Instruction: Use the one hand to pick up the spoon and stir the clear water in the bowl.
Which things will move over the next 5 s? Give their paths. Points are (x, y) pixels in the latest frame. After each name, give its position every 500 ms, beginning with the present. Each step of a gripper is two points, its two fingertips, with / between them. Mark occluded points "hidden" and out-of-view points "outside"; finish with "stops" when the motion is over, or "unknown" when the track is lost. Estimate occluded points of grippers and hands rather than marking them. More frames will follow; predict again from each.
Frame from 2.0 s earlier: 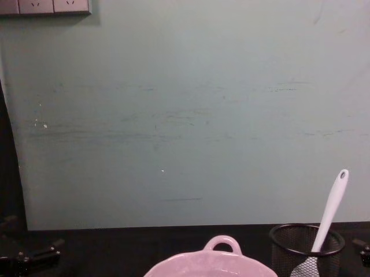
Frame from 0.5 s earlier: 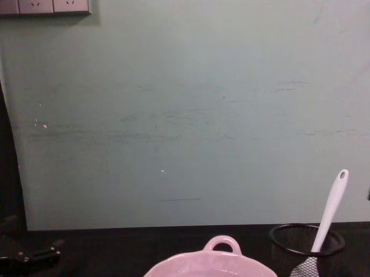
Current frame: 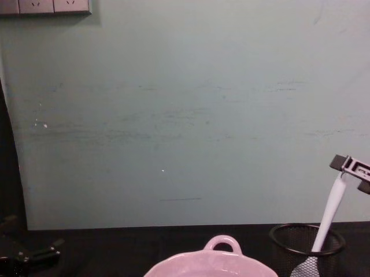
white silicone spatula: (319, 240) (319, 239) (318, 239) (318, 238) (315, 212) (311, 176) (312, 169) (297, 163) (233, 177) (206, 224) (186, 230)
robot's right gripper: (335, 161)/(362, 182) (318, 162)/(341, 186) (323, 171)/(337, 184) (331, 173)/(335, 176) (313, 142)/(318, 143) (301, 94)/(305, 95) (301, 94)/(306, 94) (293, 76)/(298, 76) (218, 94)/(223, 94) (195, 156)/(200, 155) (178, 160)/(182, 160)

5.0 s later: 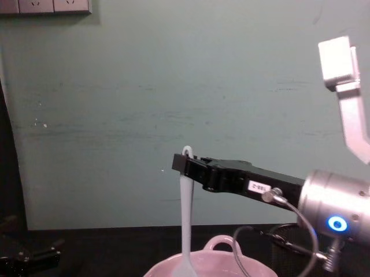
white silicone spatula: (186, 230) (213, 220) (235, 230) (206, 239) (212, 238) (219, 237) (225, 235) (190, 235) (180, 229) (211, 224) (229, 231)
robot's right gripper: (178, 160)/(182, 160) (202, 152)/(207, 151) (226, 160)/(230, 159) (192, 170)/(196, 169) (163, 162)/(168, 161) (196, 154)/(201, 154) (214, 165)/(219, 164) (182, 167)/(187, 166) (162, 162)/(167, 161) (201, 152)/(206, 152) (224, 162)/(229, 161)

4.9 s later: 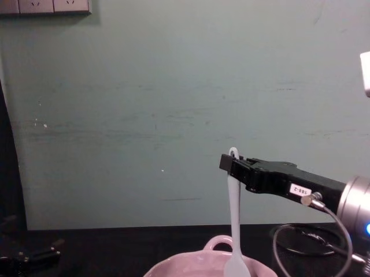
white silicone spatula: (235, 229) (202, 237) (212, 232) (221, 227) (220, 224) (203, 223) (186, 222) (202, 219) (221, 226) (195, 232) (177, 224)
robot's right gripper: (225, 160)/(229, 160) (194, 163)/(198, 163) (160, 158)/(165, 158) (200, 147)/(205, 146) (221, 159)/(226, 158) (193, 158)/(198, 157) (160, 159)/(165, 159) (191, 147)/(196, 147) (219, 158)/(224, 158) (182, 162)/(187, 162) (158, 156)/(163, 155)

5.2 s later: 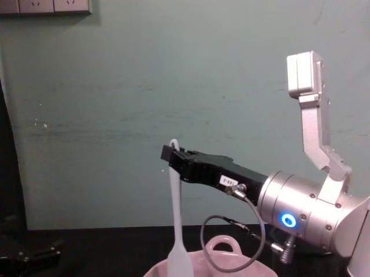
white silicone spatula: (177, 219) (215, 215) (234, 229) (206, 228) (176, 226) (199, 219) (231, 203) (260, 180) (290, 158) (308, 174) (320, 216)
robot's right gripper: (166, 151)/(171, 151) (207, 148)/(212, 147) (223, 158)/(228, 157) (179, 170)/(184, 169) (147, 160)/(152, 159) (191, 151)/(196, 151) (203, 145)/(208, 145) (220, 102)/(225, 102) (278, 60)/(283, 61) (311, 100)/(315, 100) (330, 142)/(334, 144)

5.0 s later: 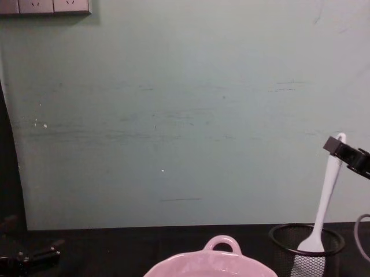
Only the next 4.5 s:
white silicone spatula: (320, 216) (322, 224) (317, 233) (318, 238) stops
robot's right gripper: (330, 142)/(334, 144) (339, 154)/(343, 157) (331, 165)/(335, 167) (329, 169)/(336, 173) (336, 167)/(357, 181) (352, 171)/outside outside (356, 229)/outside (353, 238)/outside (354, 238)/outside

